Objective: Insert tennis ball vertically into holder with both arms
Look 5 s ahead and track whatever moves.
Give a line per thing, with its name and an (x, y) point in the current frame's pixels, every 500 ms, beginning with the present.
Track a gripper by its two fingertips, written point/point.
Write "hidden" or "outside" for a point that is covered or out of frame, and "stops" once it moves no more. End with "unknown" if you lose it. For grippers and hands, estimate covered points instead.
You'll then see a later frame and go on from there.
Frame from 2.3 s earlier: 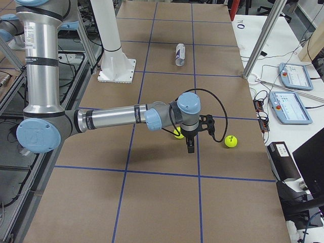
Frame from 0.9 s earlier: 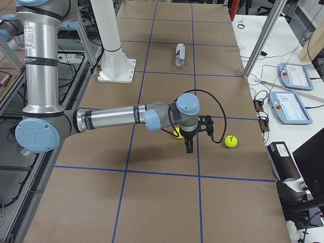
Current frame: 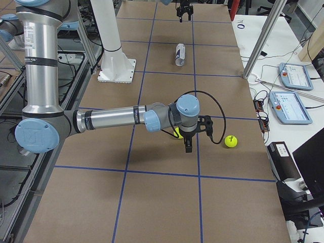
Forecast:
robot's left gripper: (189, 22)/(180, 24) (189, 40)/(180, 42) (189, 49)/(178, 50) (185, 55)/(174, 56) (185, 58)/(174, 60) (185, 59)/(175, 61) (185, 61)/(175, 62) (185, 61)/(175, 62) (185, 62)/(176, 63) (188, 60)/(179, 62) (194, 55)/(184, 59)

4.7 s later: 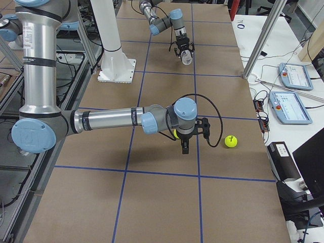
clear tennis ball can: (185, 56) (185, 55) (184, 55) (183, 56) (182, 56) (180, 57) (177, 59) (175, 61) stops
robot's left gripper: (191, 58)/(182, 61) (194, 54)/(185, 57) (192, 49)/(183, 50) (191, 43)/(181, 44) (188, 44)/(179, 45) (186, 45)/(176, 47) (180, 49)/(171, 51) stops
robot's right gripper: (184, 134)/(185, 151) (185, 131)/(187, 148) (188, 127)/(190, 143) (191, 125)/(194, 141) (191, 125)/(195, 141) (189, 123)/(193, 139) (189, 122)/(193, 138) (188, 122)/(192, 138) (185, 121)/(187, 136) (178, 122)/(181, 135) (178, 122)/(181, 135)

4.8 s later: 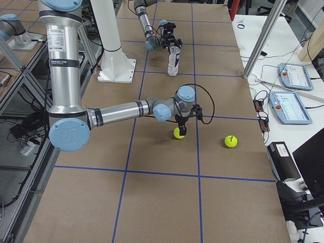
yellow tennis ball: (179, 133) (179, 133) (179, 133) (179, 133) (180, 129) (182, 122) (184, 115) (181, 89) (180, 70) (178, 51) (177, 44)
robot's right gripper: (178, 122)/(181, 135) (178, 124)/(182, 136) (178, 125)/(181, 137) (177, 127)/(180, 138) (178, 127)/(180, 136) (181, 118)/(183, 127) (182, 110)/(184, 119) (181, 85)/(181, 93) (178, 60)/(177, 68) (176, 43)/(175, 51) (176, 40)/(175, 48)

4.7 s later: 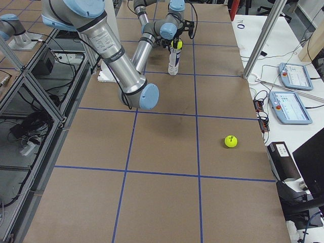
yellow tennis ball: (177, 44) (177, 45) (176, 45) (176, 45) (175, 55) (174, 66) (174, 70) stops
robot's right gripper: (177, 41)/(175, 49) (176, 41)/(175, 48) (176, 42)/(175, 49) (175, 42)/(174, 50) (175, 40)/(174, 51) (175, 40)/(173, 50) (181, 52)/(179, 62) (203, 85)/(204, 96) (223, 119)/(225, 131) (231, 130)/(232, 141) (231, 132)/(231, 143)

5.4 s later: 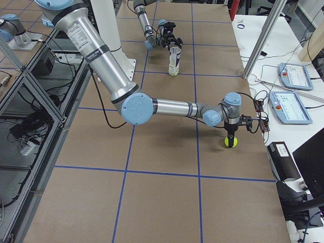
yellow tennis ball: (231, 141) (231, 142) (231, 135) (226, 112) (206, 84) (198, 73) (190, 62) (184, 54) (179, 48) (175, 44) (175, 45)
robot's right gripper: (230, 135)/(230, 147) (229, 137)/(229, 148) (231, 134)/(231, 142) (225, 108)/(225, 116) (205, 80)/(202, 88) (193, 66)/(190, 73) (188, 57)/(185, 65) (182, 47)/(179, 55) (176, 42)/(173, 49) stops

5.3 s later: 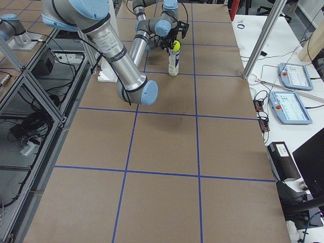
yellow tennis ball: (175, 46) (175, 52) (174, 58) (174, 63) hidden hidden hidden hidden hidden (174, 63) (174, 63)
robot's left gripper: (179, 51)/(168, 52) (179, 51)/(168, 52) (178, 51)/(168, 52) (179, 50)/(168, 52) (181, 41)/(170, 43) (197, 24)/(190, 29) (208, 17)/(204, 24) (214, 14)/(212, 23) (212, 13)/(210, 21) (200, 14)/(200, 19) (187, 8)/(188, 11)
robot's right gripper: (174, 42)/(172, 49) (175, 40)/(171, 50) (176, 39)/(172, 49) (184, 51)/(180, 62) (191, 67)/(189, 78) (197, 78)/(196, 89) (206, 92)/(207, 103) (211, 102)/(212, 113) (212, 106)/(214, 118) (213, 110)/(215, 122) (211, 123)/(213, 137)

